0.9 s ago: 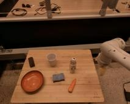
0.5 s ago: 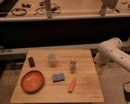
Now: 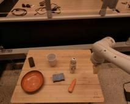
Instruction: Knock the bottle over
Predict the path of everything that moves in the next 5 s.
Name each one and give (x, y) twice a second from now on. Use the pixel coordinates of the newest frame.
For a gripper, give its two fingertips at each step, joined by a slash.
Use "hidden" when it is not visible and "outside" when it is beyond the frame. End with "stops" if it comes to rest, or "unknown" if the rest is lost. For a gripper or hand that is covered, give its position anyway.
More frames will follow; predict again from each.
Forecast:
clear plastic bottle with white cap: (73, 66) (73, 66) (73, 66) (73, 66) (73, 66) (73, 66) (73, 66) (73, 66) (72, 66) (71, 65) (68, 68)
robot's right gripper: (94, 72)/(91, 59) (91, 71)/(87, 58) (88, 70)/(84, 58) (86, 68)/(82, 57) (85, 67)/(81, 57) (83, 67)/(79, 56) (82, 65)/(78, 56) (80, 63)/(77, 57) (76, 60)/(75, 58) (73, 60)/(72, 57) (71, 59)/(69, 57)

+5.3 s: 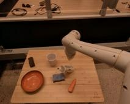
clear plastic bottle with white cap: (66, 69) (61, 66) (60, 65) stops
robot's right gripper: (69, 60)/(67, 57) (67, 59)/(65, 57) (64, 58)/(62, 56) (62, 57)/(60, 55) (61, 56)/(59, 53) (61, 55)/(58, 52) (60, 54)/(58, 51) stops

